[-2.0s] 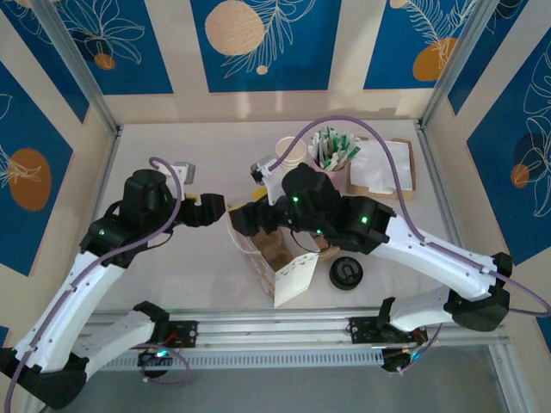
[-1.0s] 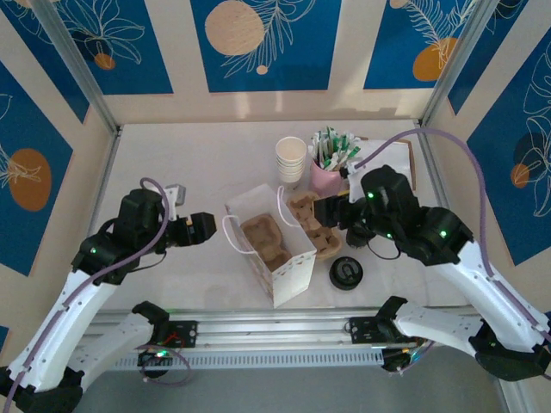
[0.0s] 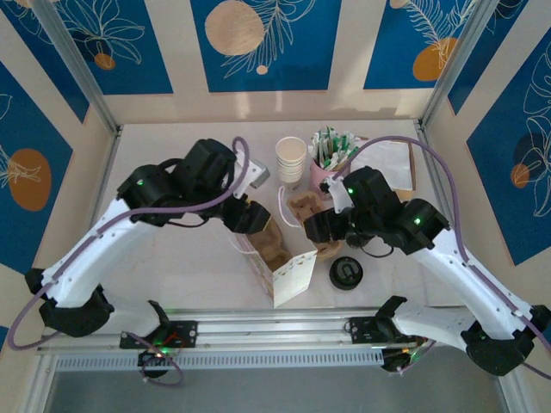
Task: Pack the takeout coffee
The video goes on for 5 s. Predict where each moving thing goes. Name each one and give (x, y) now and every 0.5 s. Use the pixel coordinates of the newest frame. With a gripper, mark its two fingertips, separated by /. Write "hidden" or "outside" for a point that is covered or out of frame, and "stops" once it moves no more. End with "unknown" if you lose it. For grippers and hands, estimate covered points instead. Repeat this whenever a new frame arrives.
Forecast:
white paper bag: (271, 244) (271, 244) (273, 246) (273, 245) (268, 234) (261, 235) (257, 238) (258, 238) (261, 238) (257, 239) (256, 239)
brown pulp cup carrier: (268, 244) (268, 244) (268, 248) (267, 250) (263, 241) (257, 246) (256, 250) stops
robot's left gripper: (251, 205)/(266, 217) (245, 207)/(257, 217) (247, 203)/(259, 213) (245, 197)/(257, 206) (245, 196)/(255, 205) (247, 199)/(258, 207) (245, 195)/(256, 204) (247, 197)/(257, 205) (251, 198)/(262, 207) (249, 196)/(261, 206) (238, 191)/(251, 199)
robot's right gripper: (307, 226)/(325, 218) (288, 210)/(304, 202) (287, 213)/(292, 211) (286, 214)/(286, 214) (286, 209)/(287, 209) (281, 210)/(282, 210) (272, 211)/(283, 212) (266, 211)/(287, 208) (278, 204)/(298, 201) (282, 208)/(301, 205) (291, 208)/(311, 206)

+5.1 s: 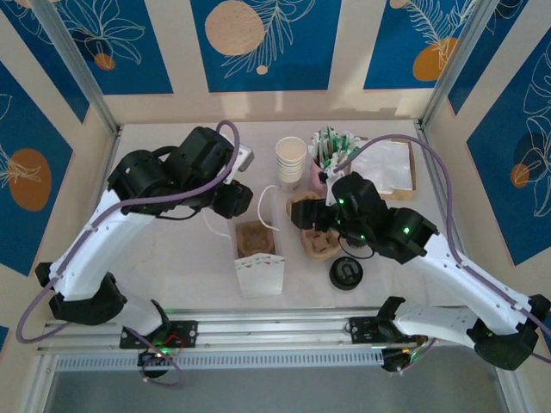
robot's left gripper: (234, 192)/(247, 198) (215, 191)/(228, 194) (217, 196)/(224, 197) (218, 195)/(228, 195) (217, 194)/(228, 194) (216, 194)/(228, 194) (216, 194)/(228, 194) (218, 189)/(235, 190) (199, 178)/(220, 180) (176, 190)/(199, 191) (172, 200)/(196, 202)
robot's right gripper: (294, 208)/(314, 206) (304, 209)/(327, 207) (321, 213)/(346, 211) (329, 215)/(354, 214) (331, 218)/(357, 217) (333, 221)/(359, 220) (334, 222)/(360, 221) (347, 228)/(373, 232) (354, 222)/(384, 233) (351, 217)/(380, 227) (352, 219)/(378, 225)

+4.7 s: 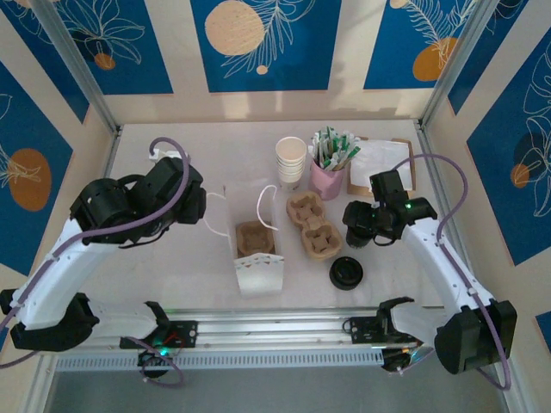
white paper bag: (255, 239) (255, 239) (255, 239) (255, 239) (255, 239) (256, 239) (264, 241) (271, 242) (277, 243) stops
brown pulp cup carrier: (256, 250) (256, 250) (256, 250) (256, 250) (256, 250) (257, 250) (264, 250) (271, 249) (277, 249) stops
black lidded coffee cup: (362, 229) (362, 229) (362, 231) (362, 228) (353, 208) (331, 193) (312, 197) (293, 200) (275, 205) (263, 214) (261, 207)
robot's left gripper: (173, 195)/(197, 197) (169, 204)/(192, 205) (166, 206)/(189, 207) (157, 193)/(181, 191) (155, 200)/(172, 191) (195, 255)/(205, 247) (223, 277)/(233, 270) (244, 283)/(253, 278) (261, 281)/(270, 276) (239, 272)/(251, 267) (203, 244)/(222, 239)
robot's right gripper: (351, 218)/(379, 226) (353, 219)/(378, 225) (355, 221)/(379, 225) (356, 220)/(378, 223) (353, 199)/(376, 199) (332, 189)/(354, 183) (286, 211)/(307, 195) (269, 213)/(292, 195) (272, 213)/(296, 197) (260, 223)/(284, 205) (264, 214)/(289, 198)

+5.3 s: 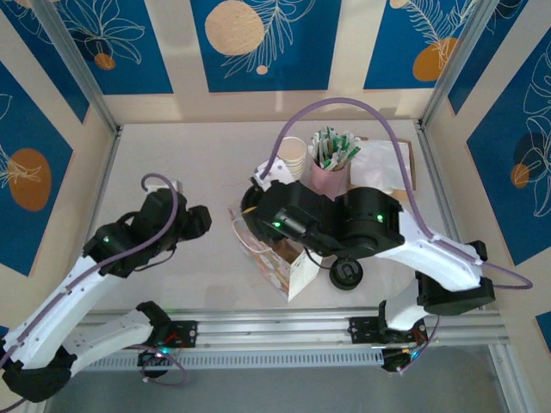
black lidded coffee cup: (259, 203) (246, 199) (232, 194) (244, 201) (255, 208) (253, 219) (255, 215) (257, 214) (260, 215) (265, 216) (272, 223)
robot's left gripper: (184, 220)/(204, 214) (184, 212)/(203, 206) (182, 212)/(200, 205) (186, 212)/(205, 206) (188, 212)/(206, 207) (190, 212)/(208, 207) (192, 214)/(210, 209) (193, 214)/(211, 209) (196, 209)/(215, 204) (217, 195)/(236, 193) (227, 192)/(245, 192)
robot's right gripper: (253, 211)/(278, 194) (231, 204)/(256, 188) (223, 197)/(247, 185) (237, 201)/(263, 187) (253, 206)/(278, 192) (242, 218)/(264, 202) (247, 217)/(269, 200) (259, 209)/(280, 193) (254, 215)/(275, 201) (261, 213)/(282, 200) (261, 217)/(282, 206)

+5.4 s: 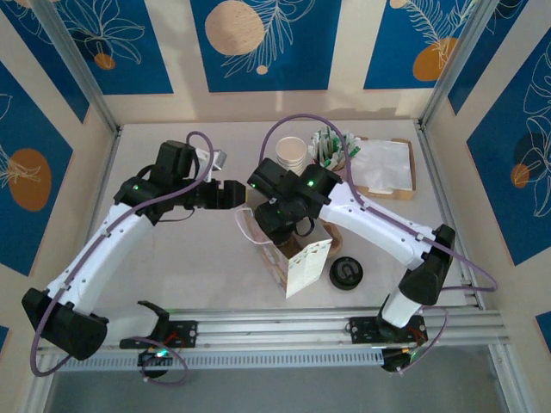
black lidded coffee cup: (278, 229) (281, 231) (281, 231) (280, 230) (277, 229) (273, 228) (273, 230) (269, 225) (274, 215) (274, 198) (282, 184)
robot's left gripper: (228, 195)/(246, 195) (229, 197)/(246, 196) (225, 195)/(243, 193) (222, 195)/(240, 192) (222, 198)/(240, 196) (221, 197)/(239, 195) (220, 197)/(238, 195) (217, 197)/(236, 194) (211, 183)/(231, 181) (210, 183)/(229, 181) (208, 181)/(226, 179)
robot's right gripper: (268, 221)/(288, 210) (269, 224)/(289, 214) (268, 224)/(287, 215) (268, 227)/(287, 217) (264, 223)/(283, 214) (260, 225)/(280, 215) (263, 225)/(283, 213) (258, 222)/(279, 209) (266, 218)/(288, 203) (268, 199)/(293, 184) (263, 188)/(289, 177)

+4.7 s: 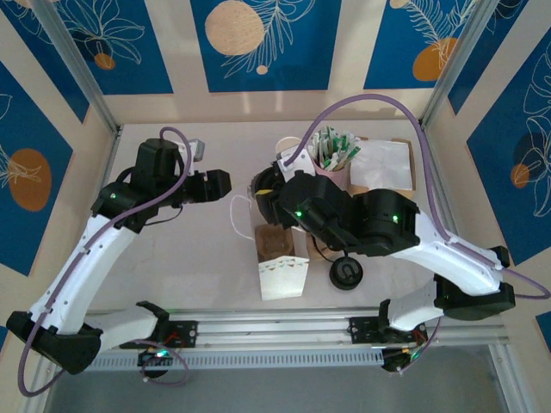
white paper bag: (279, 241) (279, 241) (279, 241) (280, 241) (281, 241) (282, 242) (271, 235) (267, 233) (264, 233) stops
brown pulp cup carrier: (276, 252) (276, 252) (276, 252) (276, 252) (276, 252) (276, 252) (271, 248) (268, 245) (265, 244) stops
black lidded coffee cup: (271, 189) (289, 180) (312, 172) (344, 177) (336, 212) (329, 247) (315, 252) (310, 254) (308, 254) (309, 254) (317, 247)
robot's left gripper: (210, 183)/(229, 181) (213, 176)/(224, 175) (251, 190)/(260, 192) (272, 214)/(283, 218) (285, 211)/(295, 213) (306, 212)/(308, 212) (317, 210)/(317, 210) (319, 214)/(320, 214) (310, 215)/(317, 216) (299, 195)/(324, 203) (274, 189)/(304, 202)
robot's right gripper: (266, 192)/(292, 180) (269, 189)/(295, 178) (310, 178)/(338, 169) (347, 180)/(376, 174) (346, 212)/(371, 209) (327, 245)/(350, 242) (313, 249)/(334, 245) (309, 251)/(329, 247) (308, 251)/(328, 247) (309, 250)/(330, 246) (313, 249)/(333, 244)

